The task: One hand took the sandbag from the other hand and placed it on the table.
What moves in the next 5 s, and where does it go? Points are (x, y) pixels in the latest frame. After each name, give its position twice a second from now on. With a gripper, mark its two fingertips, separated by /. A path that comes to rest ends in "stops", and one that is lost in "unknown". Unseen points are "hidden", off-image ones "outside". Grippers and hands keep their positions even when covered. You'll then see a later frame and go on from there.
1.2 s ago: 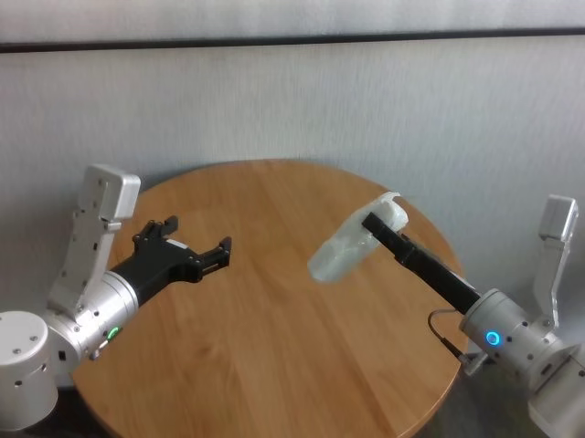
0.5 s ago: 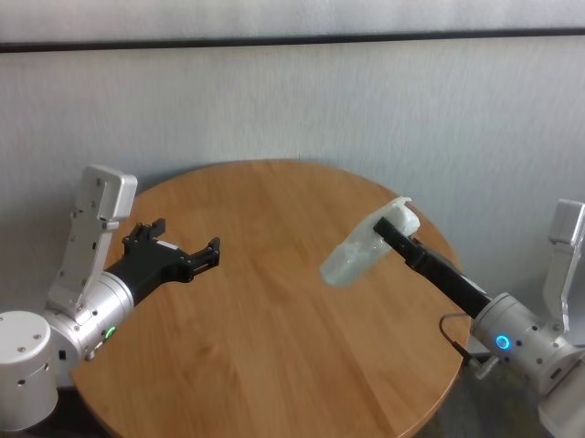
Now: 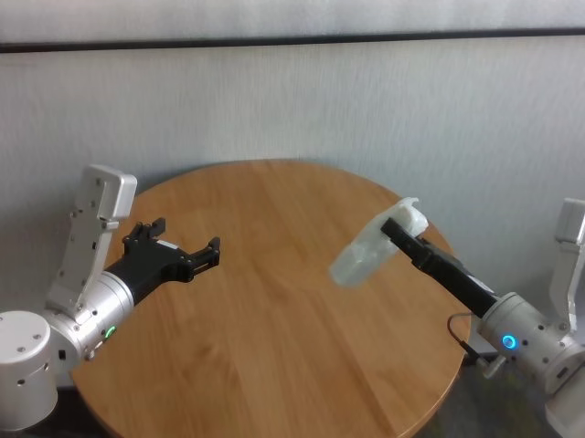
white sandbag: (378, 243) (389, 241) (406, 243) (416, 250) (420, 256) (423, 263) (424, 267) (424, 270) (420, 275) (418, 274) (414, 270)
robot's right gripper: (385, 223)/(398, 230) (397, 222)/(411, 228) (410, 224)/(425, 231) (419, 231)/(435, 237) (420, 239)/(438, 244) (421, 247)/(441, 250) (422, 250)/(441, 253) (419, 253)/(440, 255) (415, 257)/(435, 258) (412, 258)/(435, 259) (408, 257)/(440, 259)

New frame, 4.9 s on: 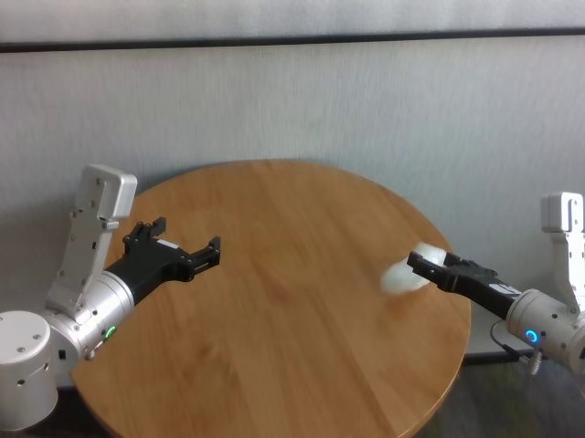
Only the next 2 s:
robot's right gripper: (409, 257)/(439, 259) (406, 257)/(443, 259) (403, 255)/(440, 256) (376, 241)/(412, 240) (322, 237)/(358, 230)

